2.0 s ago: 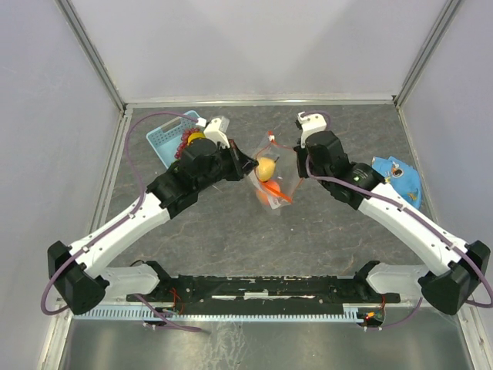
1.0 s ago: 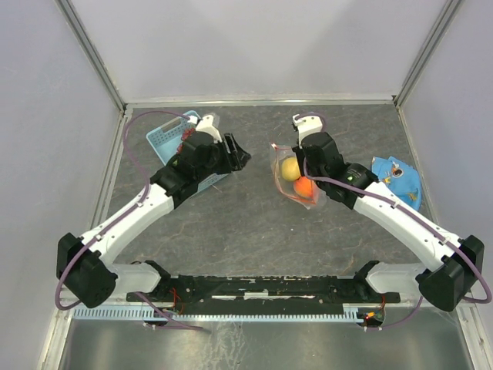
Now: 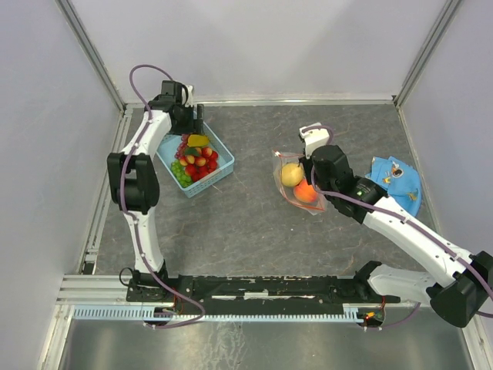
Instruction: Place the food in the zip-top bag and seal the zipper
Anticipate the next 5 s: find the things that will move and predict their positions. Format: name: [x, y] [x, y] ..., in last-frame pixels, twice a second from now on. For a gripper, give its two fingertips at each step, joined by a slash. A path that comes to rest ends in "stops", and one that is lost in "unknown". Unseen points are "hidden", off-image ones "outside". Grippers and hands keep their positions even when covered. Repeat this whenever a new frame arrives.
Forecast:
clear zip-top bag with orange zipper: [300, 182] [298, 182] [300, 183] [300, 184] [299, 186] [298, 187] [296, 186] [293, 185] [288, 186] [280, 189] [277, 191]
yellow pear: [292, 174] [291, 174] [295, 175] [296, 176] [295, 177] [294, 178] [292, 178] [291, 177] [283, 179] [276, 181] [274, 182]
orange peach: [305, 191] [305, 192] [309, 193] [310, 194] [310, 194] [309, 194] [308, 193] [305, 192] [298, 192] [291, 198] [288, 200]
yellow starfruit: [198, 140] [198, 142] [199, 145] [197, 145] [193, 143] [193, 145] [214, 157] [244, 173] [264, 182] stops
robot's left gripper: [183, 134]/[203, 134] [193, 141]/[206, 141] [195, 146]/[209, 146] [192, 146]/[205, 146] [183, 136]/[197, 134] [186, 143]/[199, 138] [207, 158]/[219, 154] [241, 172]/[252, 172] [265, 185]/[275, 186] [256, 180]/[269, 179] [259, 182]/[273, 180]
robot's right gripper: [309, 161]/[309, 161] [306, 162]/[306, 162] [305, 164]/[305, 164] [304, 165]/[304, 165] [303, 166]/[303, 166] [301, 167]/[301, 167] [297, 165]/[297, 165] [287, 166]/[287, 166] [280, 166]/[280, 166] [275, 168]/[275, 168] [273, 172]/[273, 172]

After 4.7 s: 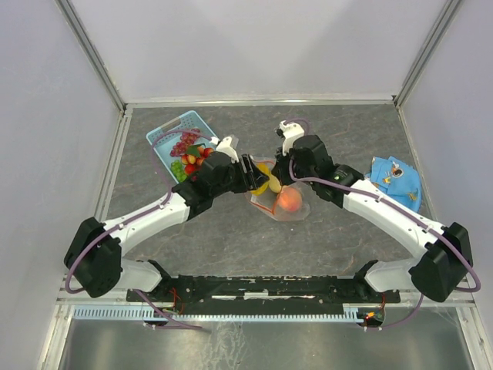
clear zip-top bag with orange zipper: [278, 190] [277, 192] [281, 190] [289, 189] stops
yellow pear: [274, 182] [274, 183] [284, 178] [286, 176] stops
orange peach: [290, 200] [287, 200] [296, 196] [301, 195] stops
yellow starfruit: [261, 179] [266, 185] [277, 199] [284, 198] stops
red grape bunch: [186, 143] [186, 143] [186, 143] [186, 143] [186, 143] [186, 143] [185, 143] [184, 144] [178, 136] [174, 130] [187, 141]
robot's left gripper: [254, 179]/[267, 177] [257, 182]/[273, 180] [243, 175]/[265, 174] [201, 163]/[224, 159] [168, 147]/[188, 140] [173, 128]/[192, 126] [179, 137]/[196, 138] [184, 142]/[194, 143] [182, 139]/[183, 139] [172, 120]/[174, 120] [187, 134]/[188, 134]
robot's right gripper: [273, 171]/[273, 171] [274, 170]/[274, 170] [281, 168]/[281, 168] [289, 168]/[289, 168] [293, 171]/[293, 171] [294, 171]/[294, 171] [292, 172]/[292, 172] stops

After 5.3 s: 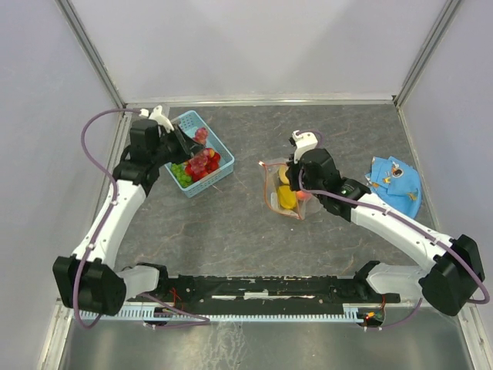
clear zip-top bag with orange zipper: [290, 190] [288, 187] [286, 187] [284, 187] [279, 193] [272, 195] [269, 195] [271, 196] [273, 195] [273, 194] [270, 193]
orange peach: [300, 192] [301, 190] [300, 190] [297, 190] [293, 197] [289, 202] [288, 202] [291, 201] [293, 200] [293, 200] [283, 205]
yellow starfruit: [287, 197] [284, 195] [282, 194] [279, 195] [275, 201] [270, 203] [269, 202] [273, 204] [275, 204] [274, 204] [264, 207]
red grape bunch: [199, 150] [241, 179] [260, 190] [262, 193] [263, 188] [261, 186] [260, 188] [264, 193] stops
robot's left gripper: [202, 148]/[203, 147] [245, 178]/[246, 178] [264, 188]/[265, 187] [266, 188]/[267, 187] [266, 178]/[266, 177] [262, 177]/[264, 176] [253, 177]/[260, 171] [241, 181]/[251, 176] [228, 199]/[239, 195] [242, 203]/[242, 203] [254, 179]/[254, 179]
robot's right gripper: [287, 173]/[287, 173] [282, 170]/[282, 170] [280, 167]/[280, 167] [278, 169]/[278, 169] [271, 177]/[271, 177] [267, 179]/[267, 179] [266, 180]/[266, 180] [269, 177]/[269, 177] [269, 176]/[269, 176] [272, 175]/[272, 175] [291, 166]/[291, 166]

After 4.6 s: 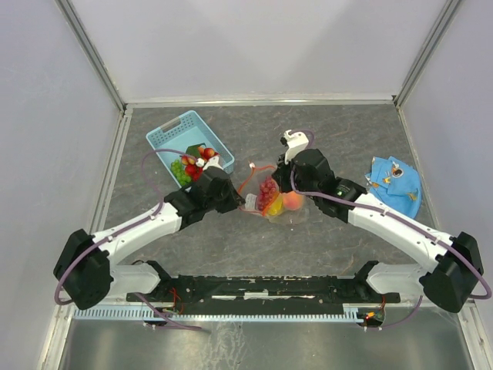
clear zip-top bag with orange zipper: [273, 194] [269, 192] [265, 190] [276, 188] [287, 185] [292, 184] stops
yellow pear: hidden hidden [263, 189] [274, 183] [285, 176] [290, 174] stops
orange peach: [293, 200] [282, 205] [271, 211] [284, 203] [297, 194] [304, 190] [305, 190] hidden hidden hidden hidden
yellow starfruit: [274, 203] [263, 207] [252, 210] [271, 205] [290, 199] [299, 197] stops
red grape bunch: [267, 193] [263, 195] [259, 197] [271, 194] [284, 192] stops
robot's left gripper: [244, 200]/[244, 200] [254, 180]/[254, 180] [257, 184]/[257, 184] [254, 183]/[254, 183] [240, 176]/[253, 175] [194, 165]/[210, 159] [182, 171]/[194, 166] [180, 181]/[193, 177] [182, 184]/[195, 180] [185, 178]/[188, 177] [182, 167]/[185, 165]
robot's right gripper: [274, 173]/[274, 173] [291, 167]/[291, 167] [288, 168]/[288, 168] [296, 161]/[296, 161] [298, 159]/[298, 159] [297, 160]/[297, 160] [299, 163]/[299, 163] stops

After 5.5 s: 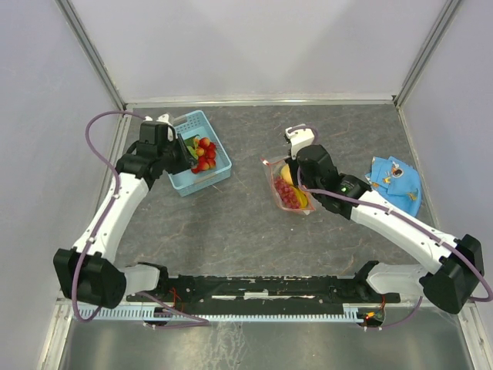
clear zip-top bag with orange zipper: [291, 185] [291, 185] [293, 189] [293, 193] [295, 195] [294, 195] [293, 191] [292, 195] [289, 196] stops
yellow pear: [290, 174] [290, 175] [288, 176] [287, 181] [286, 182] [285, 181] [291, 177] [286, 183] [284, 184] [281, 184] [279, 183]
red grape bunch: [287, 193] [287, 193] [286, 196] [287, 206] [288, 210] [285, 211] [284, 200] hidden [280, 213] [279, 209] [278, 204]
green grape bunch: [190, 153] [234, 163] [259, 176] [277, 182] [284, 194] [286, 198] [283, 195] [286, 202] [287, 200] [284, 202] [280, 205]
robot's left gripper: [194, 164]/[197, 163] [235, 177]/[238, 177] [260, 190]/[262, 192] [277, 196]/[279, 197] [283, 204]/[285, 205] [286, 210]/[288, 211] [280, 207]/[282, 208] [283, 214]/[286, 216] [283, 207]/[285, 209] [283, 204]/[289, 212] [264, 193]/[277, 205]
robot's right gripper: [294, 164]/[294, 164] [294, 163]/[294, 163] [294, 165]/[294, 165] [295, 164]/[295, 164] [293, 165]/[293, 165] [289, 166]/[289, 166] [292, 164]/[292, 164] [288, 167]/[288, 167] [283, 169]/[283, 169] [285, 171]/[285, 171] [291, 167]/[291, 167]

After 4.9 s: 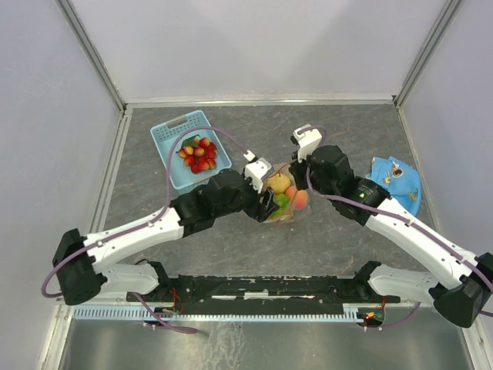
clear zip-top bag with orange zipper: [286, 193] [288, 194] [289, 193] [282, 195] [275, 194] [275, 192] [275, 192] [279, 191] [282, 191] [285, 192] [287, 192]
yellow pear: [279, 183] [281, 182] [282, 180] [273, 181] [264, 180] [266, 177] [269, 177] [272, 179] [275, 180] [278, 180] [281, 180]
orange peach: [297, 197] [300, 194] [302, 194] [291, 196] [280, 195] [279, 196] [281, 196] [285, 196] [289, 196] [291, 197] [293, 197]
yellow starfruit: hidden hidden hidden hidden [262, 212] [260, 208] [261, 208] [265, 210] [269, 211] [272, 212] [274, 212]
red grape bunch: [278, 204] [278, 200] [276, 197] [267, 203] [261, 205] [264, 200] [265, 200] [267, 200] [269, 200] [271, 200] [273, 200]
robot's left gripper: [266, 194]/[279, 206] [250, 196]/[265, 203] [269, 202]/[269, 202] [272, 181]/[272, 181] [264, 182]/[264, 182] [263, 180]/[263, 180] [263, 180]/[263, 180] [259, 169]/[259, 169] [266, 179]/[266, 179] [270, 178]/[270, 178] [271, 166]/[278, 167]
robot's right gripper: [290, 168]/[290, 168] [291, 166]/[291, 166] [292, 166]/[292, 166] [299, 167]/[299, 167] [292, 166]/[293, 166] [299, 186]/[307, 183] [289, 203]/[296, 203] [296, 179]/[296, 179] [303, 185]/[307, 184] [301, 178]/[304, 177] [311, 170]/[311, 170]

